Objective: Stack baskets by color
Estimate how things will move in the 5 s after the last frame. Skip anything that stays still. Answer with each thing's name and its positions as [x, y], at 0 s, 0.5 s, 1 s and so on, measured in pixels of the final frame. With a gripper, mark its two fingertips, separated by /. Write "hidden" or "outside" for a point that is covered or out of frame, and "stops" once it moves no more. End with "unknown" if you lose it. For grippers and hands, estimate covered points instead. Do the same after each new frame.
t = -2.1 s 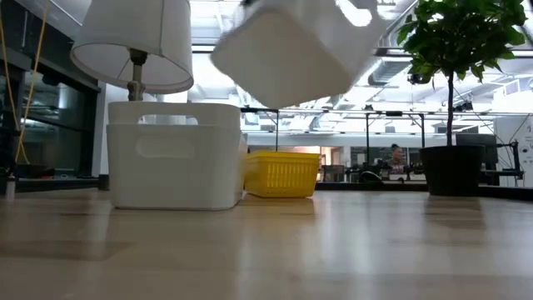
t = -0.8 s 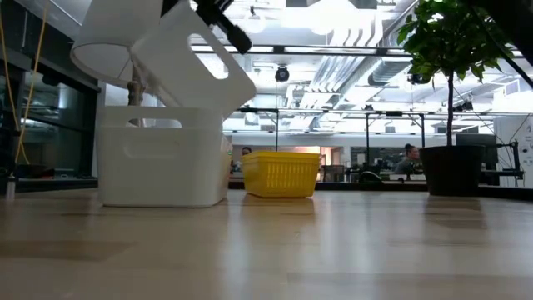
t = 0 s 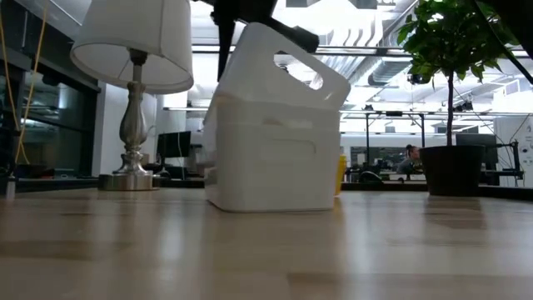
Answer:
white plastic basket: [276, 97] [290, 106] [298, 114] [296, 121] [295, 129] [295, 130] [281, 128] [263, 125] stops
white plastic basket: [272, 147] [286, 148] [295, 148] [295, 148] [295, 148] [295, 148] [281, 148] [263, 147] stops
white plastic basket: [272, 169] [286, 169] [294, 168] [294, 168] [294, 168] [294, 168] [281, 168] [263, 168] stops
robot's left gripper: outside outside outside outside outside [204, 10]/outside [196, 54]/[205, 36] [182, 33]/[189, 16] [172, 24]/[176, 6] [173, 24]/[177, 5] [176, 15]/outside
robot's right gripper: [225, 84]/[225, 84] [251, 103]/[251, 103] [242, 107]/[249, 109] [275, 67]/[300, 72] [370, 79]/[372, 79] [381, 128]/[381, 128] [340, 151]/[340, 151] [349, 142]/[349, 142] [373, 155]/[373, 155] [336, 158]/[336, 158] [337, 93]/[337, 93]

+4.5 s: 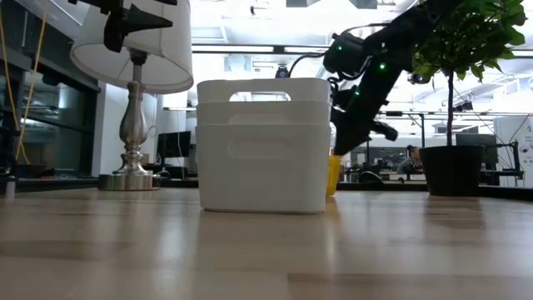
robot's left gripper: [173, 24]/[177, 5] [176, 15]/outside outside [131, 22]/[131, 22] [133, 62]/[133, 62] stops
robot's right gripper: [336, 158]/[336, 158] [337, 93]/[337, 93] [330, 26]/[330, 26] [333, 30]/[333, 30] [336, 21]/[336, 21] [401, 26]/[401, 26] [436, 44]/[436, 44] [423, 70]/[423, 70] stops

